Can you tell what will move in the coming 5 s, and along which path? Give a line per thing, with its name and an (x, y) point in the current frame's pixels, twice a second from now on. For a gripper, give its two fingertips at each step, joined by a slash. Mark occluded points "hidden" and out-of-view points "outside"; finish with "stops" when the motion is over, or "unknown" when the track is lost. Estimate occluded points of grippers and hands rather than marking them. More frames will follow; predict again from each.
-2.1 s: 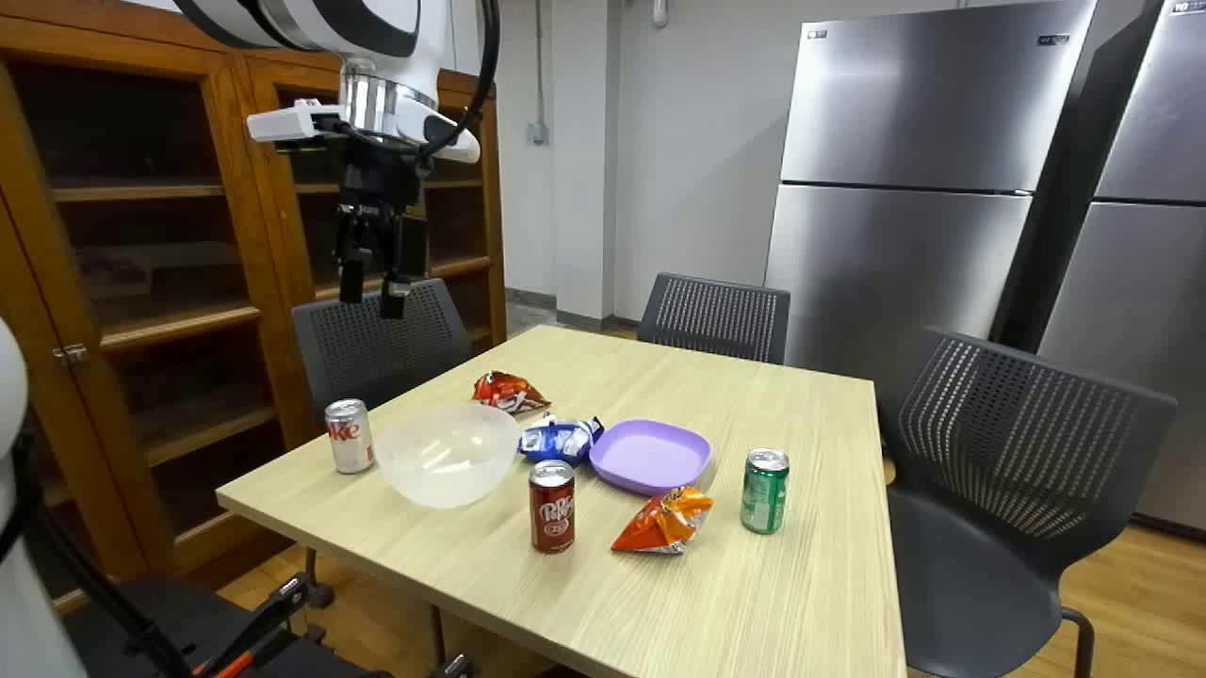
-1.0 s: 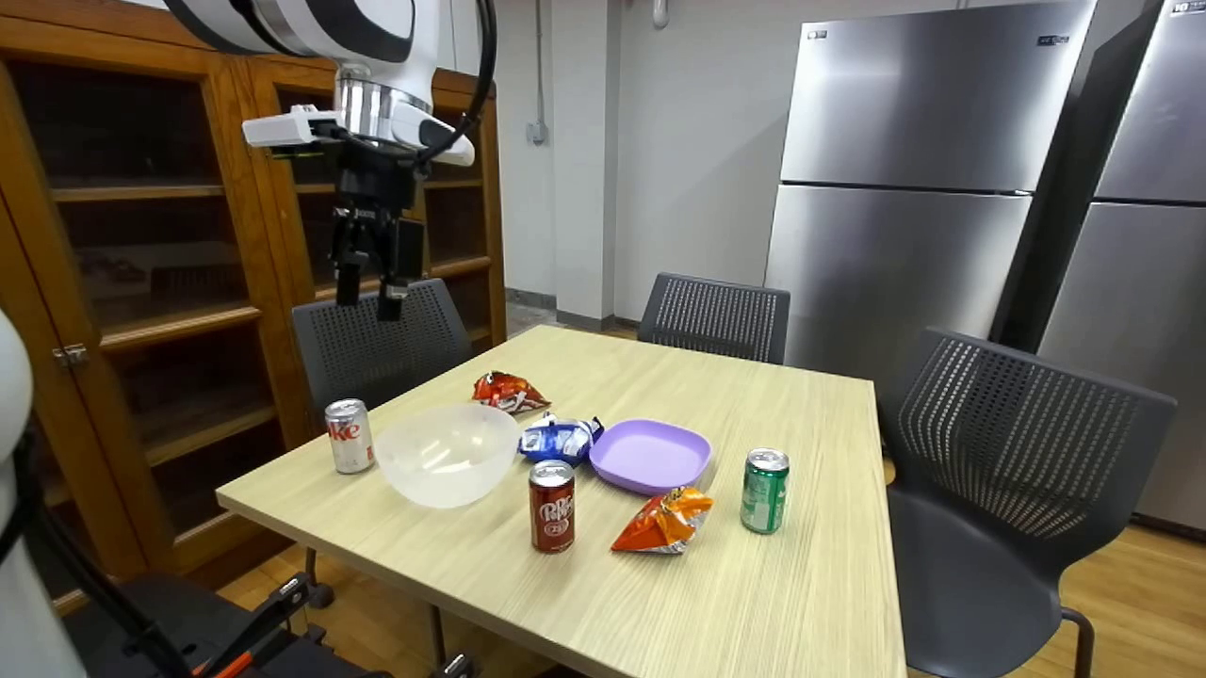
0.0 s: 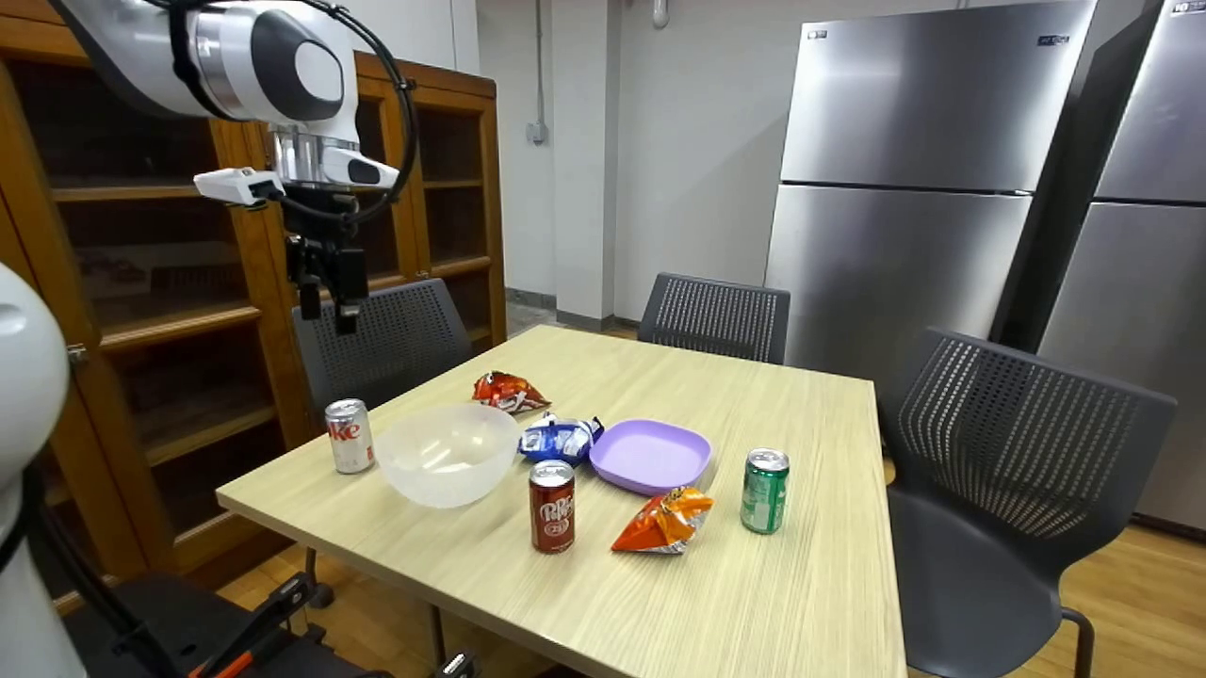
silver Diet Coke can: (349, 437) (349, 437) (349, 437) (349, 437) (349, 437) (349, 437) (349, 437) (349, 436) (350, 435) (352, 393) (402, 353)
gripper: (350, 331)/(314, 317) (342, 343)/(308, 333) (336, 364)/(307, 353) (345, 380)/(322, 369) (361, 396)/(340, 385) (364, 410)/(344, 399) (359, 418)/(339, 408) (356, 421)/(336, 411) (354, 421)/(342, 414) (355, 381)/(342, 374) (401, 337)/(391, 327)

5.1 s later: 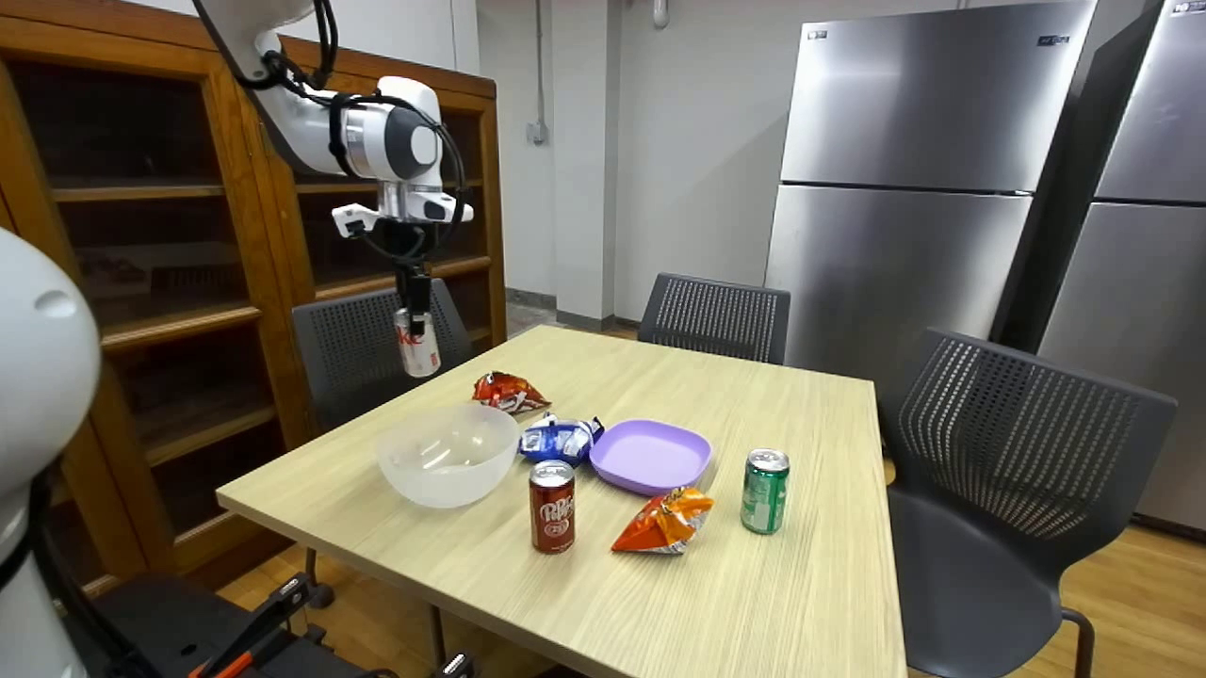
silver Diet Coke can: (416, 343) (490, 342) (550, 354) (592, 377) (614, 393) (624, 402) (631, 409) (633, 414) stops
gripper: (419, 333)/(410, 322) (492, 334)/(487, 321) (551, 347)/(549, 332) (593, 374)/(594, 358) (613, 391)/(616, 374) (626, 399)/(630, 382) (630, 406)/(634, 389) (630, 413)/(634, 397) (631, 405)/(638, 381) (615, 373)/(621, 350) (587, 364)/(591, 341)

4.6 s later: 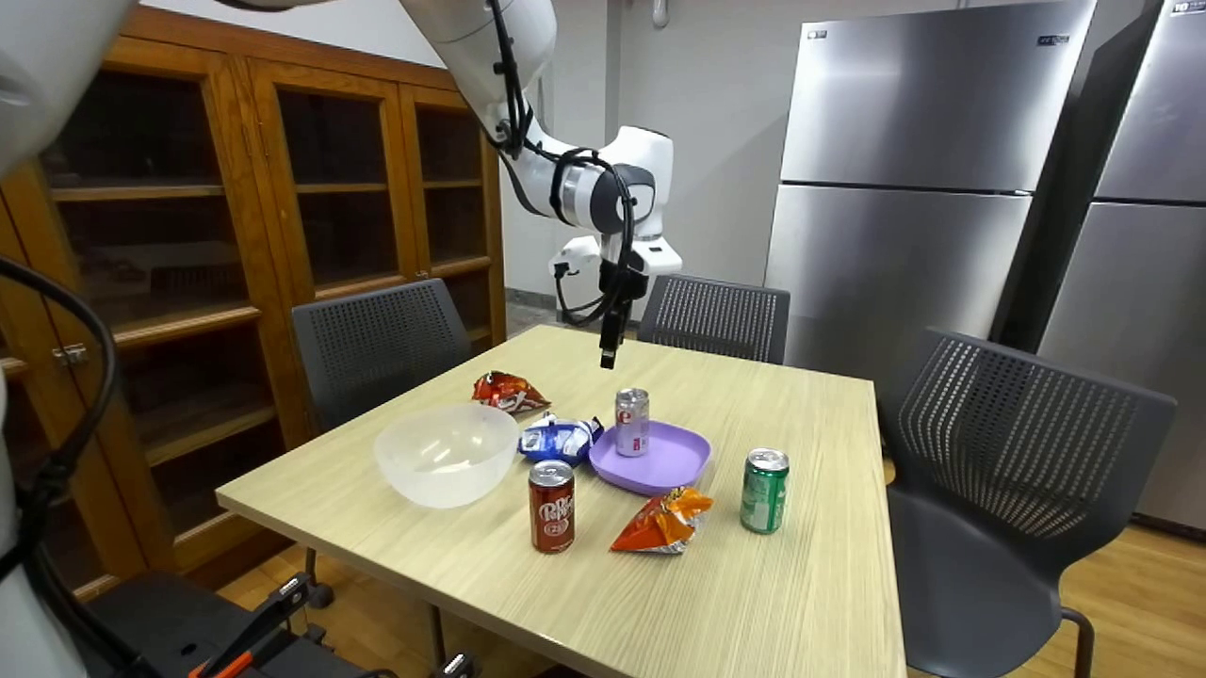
blue and white snack bag: (560, 441) (560, 441) (560, 441) (560, 441) (560, 442) (559, 443) (557, 444) (556, 438) (552, 408) (542, 376) (506, 366)
gripper: (610, 368)/(615, 345) (582, 368)/(585, 345) (564, 392)/(568, 369) (557, 416)/(566, 391) (552, 436)/(564, 411) (556, 443)/(565, 427) (562, 437)/(563, 437) (561, 433)/(562, 433) (559, 395)/(559, 395) (548, 362)/(548, 362) (517, 349)/(517, 349)

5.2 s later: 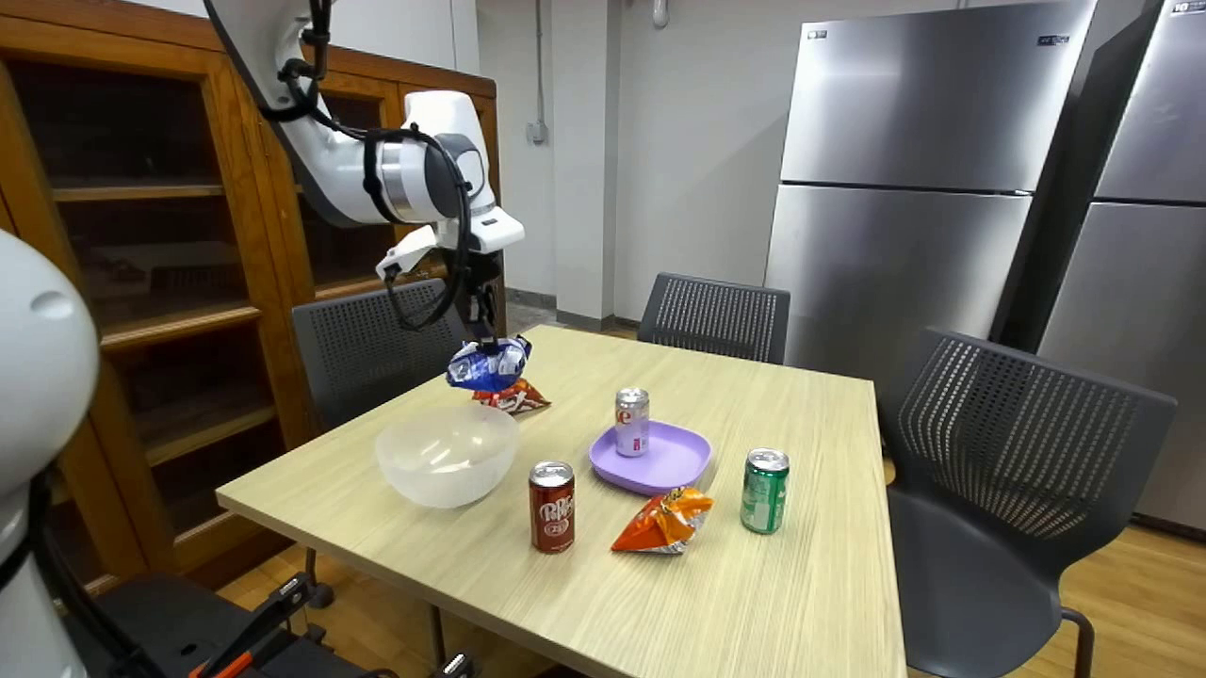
blue and white snack bag: (488, 365) (446, 390) (435, 411) (442, 432) (447, 449) (446, 457) stops
gripper: (493, 352)/(493, 352) (450, 375)/(450, 375) (440, 396)/(440, 395) (449, 419)/(449, 419) (453, 436)/(453, 436) (451, 443)/(456, 438) (441, 403)/(455, 383) (430, 365)/(447, 341) (431, 359)/(448, 336) (439, 365)/(453, 341) (457, 370)/(469, 346)

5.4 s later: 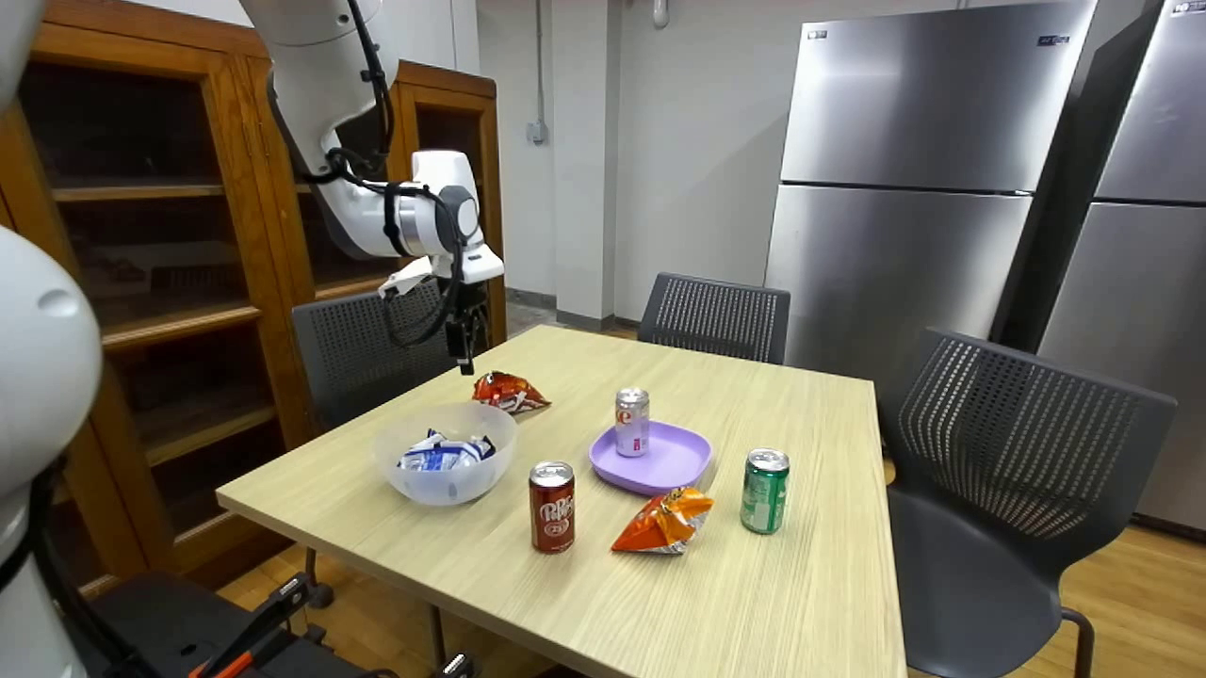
red chip bag: (507, 394) (507, 394) (507, 394) (507, 394) (506, 387) (506, 377) (506, 364) (502, 353) (483, 365) (456, 387) (449, 406)
gripper: (471, 372)/(481, 348) (485, 379)/(493, 355) (496, 383)/(502, 360) (503, 380)/(506, 369) (506, 375)/(506, 375) (502, 370)/(502, 370) (504, 343)/(504, 343) (501, 330)/(501, 329) (481, 342)/(481, 342) (453, 365)/(453, 364) (445, 381)/(445, 381)

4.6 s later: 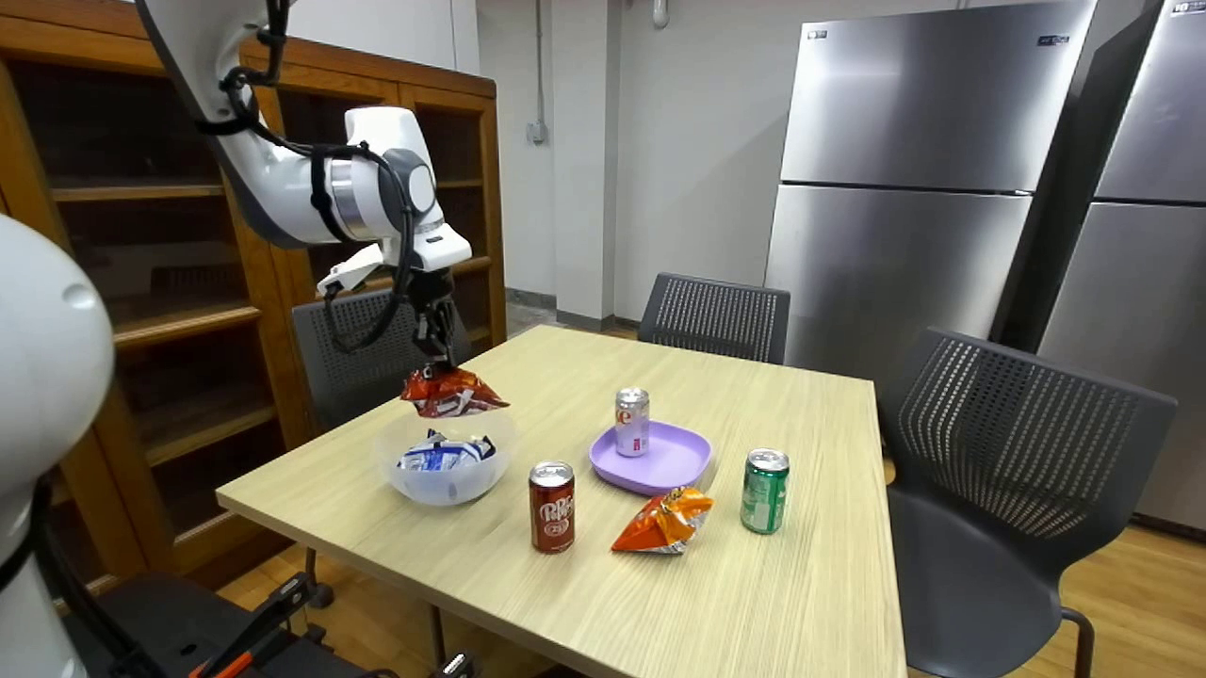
red chip bag: (450, 392) (449, 409) (455, 420) stops
gripper: (449, 369)/(449, 368) (446, 385)/(446, 384) (455, 397)/(455, 397) (460, 399)/(460, 399) (461, 401)/(467, 387) (477, 383)/(490, 355) (517, 369)/(529, 339) (557, 375)/(565, 343) (566, 410)/(572, 375) (559, 444)/(565, 405) (543, 470)/(552, 428)

